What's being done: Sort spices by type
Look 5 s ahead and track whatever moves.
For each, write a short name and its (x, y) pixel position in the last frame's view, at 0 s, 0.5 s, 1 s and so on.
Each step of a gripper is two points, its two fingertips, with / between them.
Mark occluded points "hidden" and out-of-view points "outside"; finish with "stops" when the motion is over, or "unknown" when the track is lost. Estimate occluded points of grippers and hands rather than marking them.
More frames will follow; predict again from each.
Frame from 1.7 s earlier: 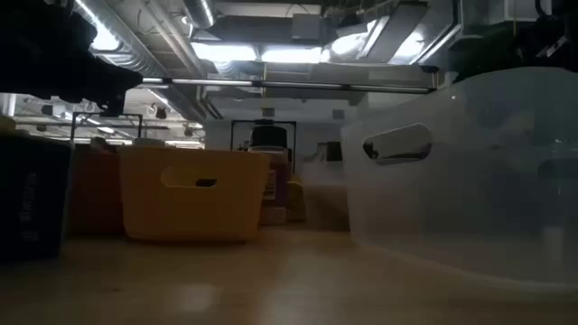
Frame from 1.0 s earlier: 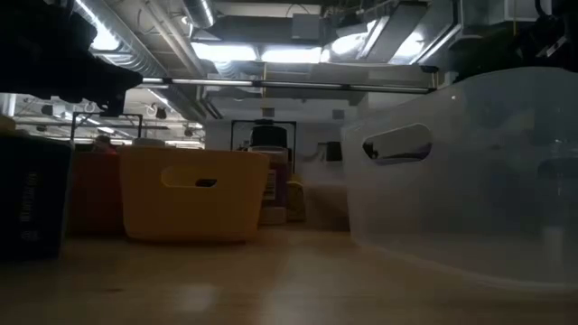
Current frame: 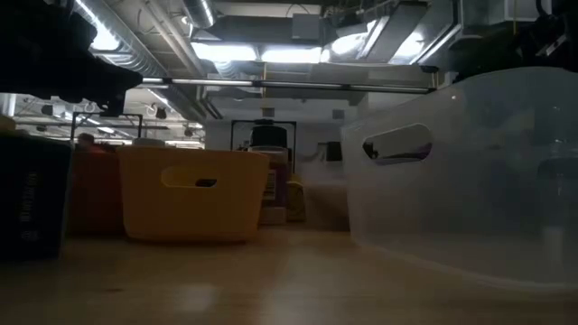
robot's right gripper: (455, 84)/(453, 88) (455, 84)/(453, 88) (454, 82)/(449, 92) (467, 28)/(452, 55) (465, 49)/(456, 69) (470, 122)/(469, 131) (502, 175)/(503, 176) (511, 193)/(512, 190) (508, 203)/(508, 196) (502, 216)/(504, 210) (490, 213)/(493, 209)

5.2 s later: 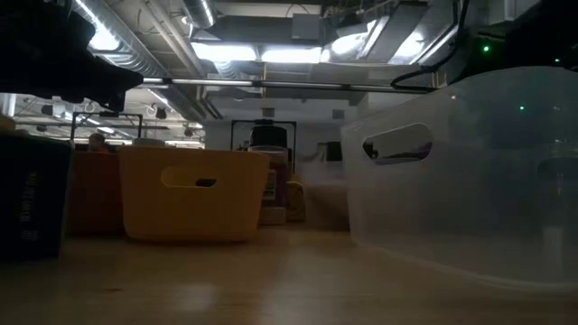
robot's right gripper: (490, 213)/(493, 211) (490, 193)/(491, 193) (486, 135)/(486, 138) (472, 99)/(472, 95) (480, 127)/(471, 117) (467, 138)/(448, 131) (451, 158)/(430, 152) (446, 169)/(427, 162) (445, 168)/(426, 161) (444, 162)/(422, 153) (446, 163)/(420, 152)

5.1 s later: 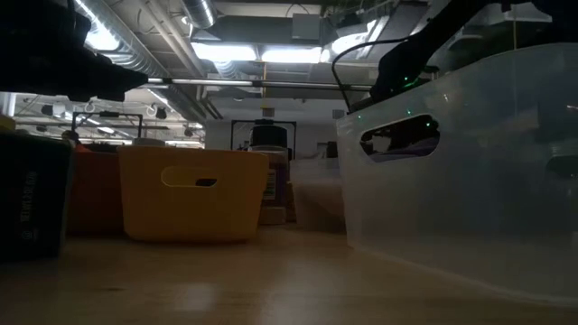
yellow spice bottle with pale cap: hidden hidden hidden hidden hidden hidden hidden hidden (287, 147) (290, 149) (294, 173)
robot's left gripper: (147, 81)/(147, 81) (147, 81)/(147, 81) (148, 73)/(148, 73) (149, 61)/(149, 61) (148, 72)/(148, 72) (147, 82)/(147, 82) stops
robot's right gripper: (445, 163)/(420, 151) (431, 151)/(415, 137) (415, 147)/(404, 136) (337, 113)/(333, 125) (287, 90)/(286, 97) (278, 130)/(276, 137) (273, 157)/(271, 162) (276, 157)/(275, 161) (277, 115)/(277, 118) (289, 129)/(291, 131) (287, 160)/(290, 162)

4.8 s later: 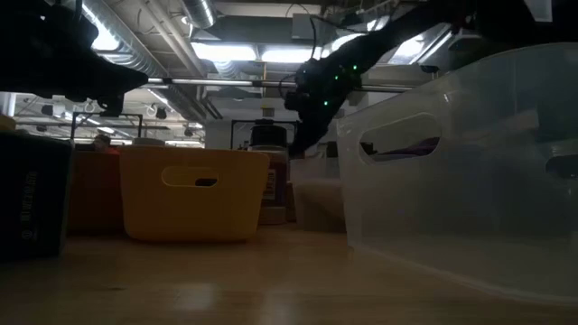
robot's right gripper: (287, 154)/(290, 155) (292, 164)/(296, 163) (293, 165)/(297, 164) (297, 167)/(303, 164) (309, 172)/(314, 168) (324, 164)/(327, 160) (300, 132)/(298, 135) (261, 122)/(260, 124) (247, 141)/(247, 147) stops

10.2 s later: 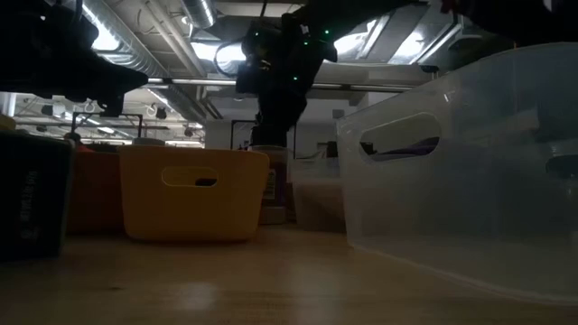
small dark spice jar with black cap: hidden hidden (271, 142) (293, 118) (298, 146) (299, 171) (300, 181) hidden hidden hidden hidden
robot's right gripper: (252, 153)/(252, 156) (252, 154)/(252, 156) (269, 115)/(268, 119) (292, 87)/(291, 92) (297, 127)/(300, 130) (289, 159)/(293, 159) (287, 160)/(293, 160) (297, 138)/(303, 139) (291, 102)/(292, 115) (255, 69)/(250, 79) (257, 104)/(251, 109)

